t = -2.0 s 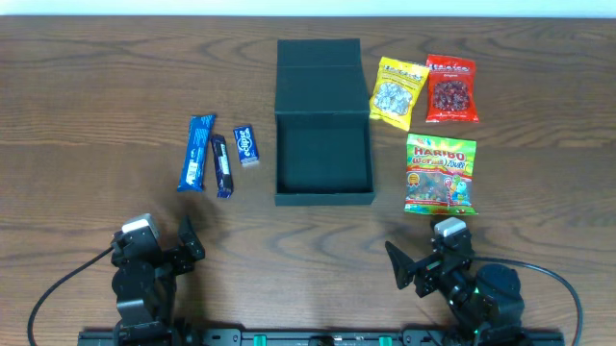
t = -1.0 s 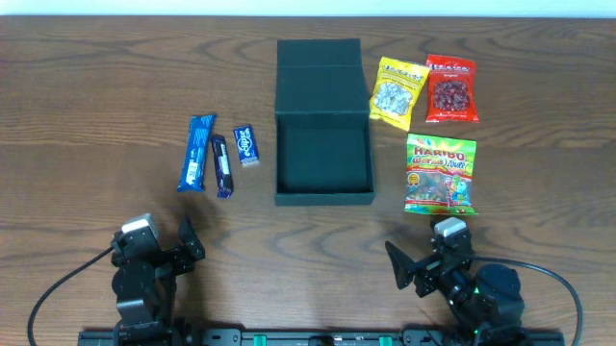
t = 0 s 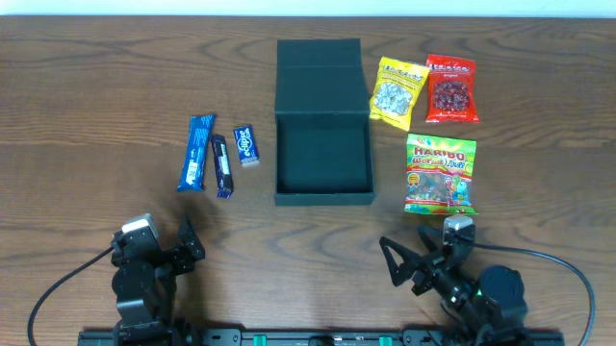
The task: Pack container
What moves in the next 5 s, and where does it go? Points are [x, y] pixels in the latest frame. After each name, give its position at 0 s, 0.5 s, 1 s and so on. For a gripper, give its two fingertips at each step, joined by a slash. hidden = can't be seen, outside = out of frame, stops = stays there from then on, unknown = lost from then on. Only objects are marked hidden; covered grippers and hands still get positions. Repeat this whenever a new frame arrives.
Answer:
green Haribo candy bag: [440, 174] [440, 174] [440, 174] [436, 171] [442, 177] [426, 168] [382, 166] [345, 164] [332, 161] stops
right gripper: [381, 238]/[422, 227] [397, 213]/[450, 204] [400, 189]/[460, 186] [418, 185]/[449, 183] [429, 191]/[451, 191] [420, 192]/[437, 189] [384, 191]/[401, 184] [350, 187]/[370, 174] [319, 168]/[362, 152] [333, 178]/[380, 160] [370, 237]/[423, 219]

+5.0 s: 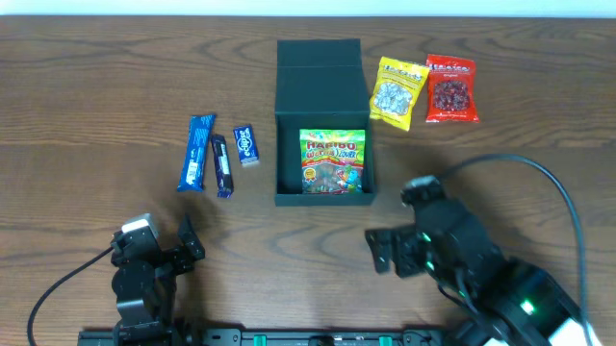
long bright blue snack packet: [196, 153] [196, 153] [196, 153] [196, 153] [196, 153] [196, 153] [192, 146] [184, 135] [206, 131] [271, 136] [302, 149]
left gripper: [149, 219]/[186, 216] [147, 211]/[187, 204] [149, 196]/[192, 185] [149, 146]/[189, 150] [171, 155]/[207, 157] [183, 159]/[214, 161] [182, 157]/[208, 159] [178, 154]/[198, 156] [201, 154]/[217, 157] [264, 159]/[279, 164] [293, 158]/[311, 164]
right gripper: [370, 237]/[423, 219] [389, 248]/[444, 232] stops

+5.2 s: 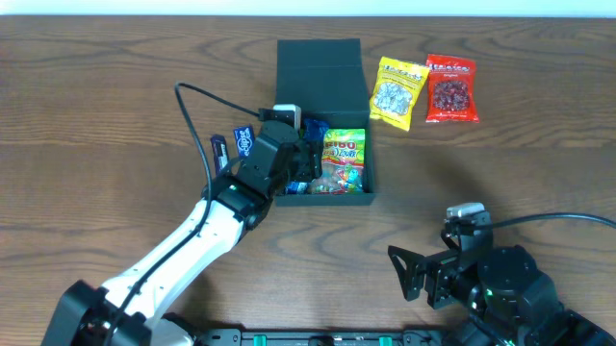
long bright blue snack packet: [306, 157] [307, 157] [306, 156] [304, 156] [298, 156] [294, 158] hidden hidden hidden [289, 159] [289, 159]
left gripper: [295, 156]/[316, 161] [301, 154]/[324, 163] [306, 154]/[331, 165] [312, 154]/[337, 168] [308, 157]/[330, 173] [300, 152]/[321, 164] [296, 150]/[317, 162] [292, 145]/[315, 158] [273, 146]/[305, 160] [232, 168]/[272, 179] [201, 196]/[248, 202]
right gripper: [389, 248]/[444, 232] [389, 248]/[444, 232] [389, 248]/[444, 232] [389, 248]/[444, 232] [389, 248]/[444, 232] [389, 248]/[444, 232] [389, 248]/[444, 232] [389, 248]/[444, 232] [389, 248]/[444, 232] [388, 243]/[441, 232] [388, 219]/[443, 215]

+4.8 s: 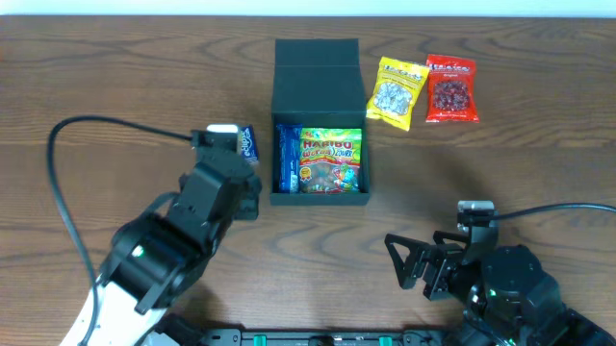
red Hacks candy bag: [451, 88] [451, 88] [451, 88] [451, 88] [453, 87] [453, 90] [454, 91] [456, 90] [460, 88] [443, 90] [373, 83]
left gripper: [210, 192]/[250, 199] [189, 202]/[244, 207] [159, 200]/[248, 207] stops
right gripper: [387, 236]/[436, 233] [390, 192]/[452, 188] [447, 108]/[505, 119] [441, 102]/[488, 112] [442, 104]/[470, 110] [445, 106]/[468, 110] [453, 98]/[481, 105] [445, 103]/[478, 111] [452, 105]/[470, 110] [448, 102]/[463, 105] [397, 96]/[407, 86]

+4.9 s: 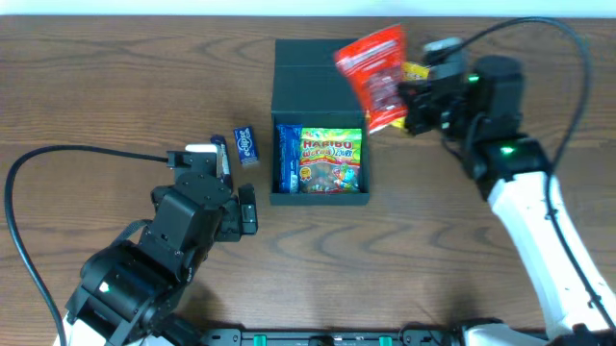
red Hacks candy bag: [376, 79] [360, 101] [343, 123] [326, 145] stops
yellow Hacks candy bag: [398, 92] [398, 92] [398, 92] [398, 92] [397, 92] [396, 92] [396, 94] [396, 109] [395, 125] [395, 132] [394, 132]
right gripper: [401, 95]/[410, 86] [381, 99]/[397, 85] [361, 102]/[384, 83] [341, 106]/[371, 82] [359, 101]/[387, 87] [374, 102]/[401, 97] [387, 105]/[411, 106] [391, 113]/[408, 114] [400, 102]/[420, 103] [389, 106]/[427, 108] [378, 119]/[422, 121]

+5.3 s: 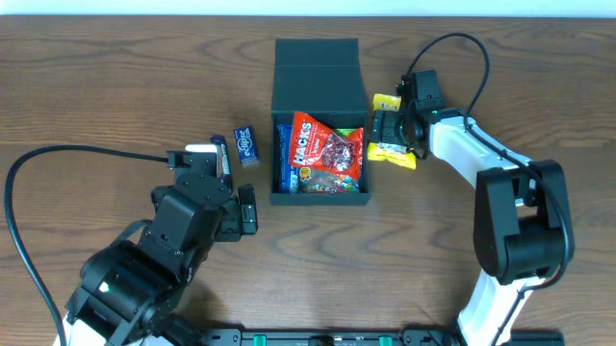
yellow Hacks candy bag: [394, 132] [398, 127] [379, 100] [348, 139] [326, 175] [323, 177] [326, 177] stops
left gripper: [159, 200]/[248, 207] [159, 200]/[248, 207] [159, 200]/[248, 207] [159, 200]/[248, 207] [159, 200]/[248, 207] [159, 200]/[248, 207] [159, 200]/[248, 207] [159, 200]/[248, 207] [162, 193]/[243, 198] [166, 181]/[233, 183] [171, 170]/[224, 167]
right gripper: [378, 126]/[415, 128] [390, 124]/[409, 126] [385, 111]/[397, 101] [357, 145]/[368, 134] [334, 178]/[347, 168] [329, 182]/[345, 170] [330, 180]/[347, 166] [341, 184]/[354, 172] [355, 179]/[374, 163] [372, 169]/[401, 145] [389, 158]/[429, 126]

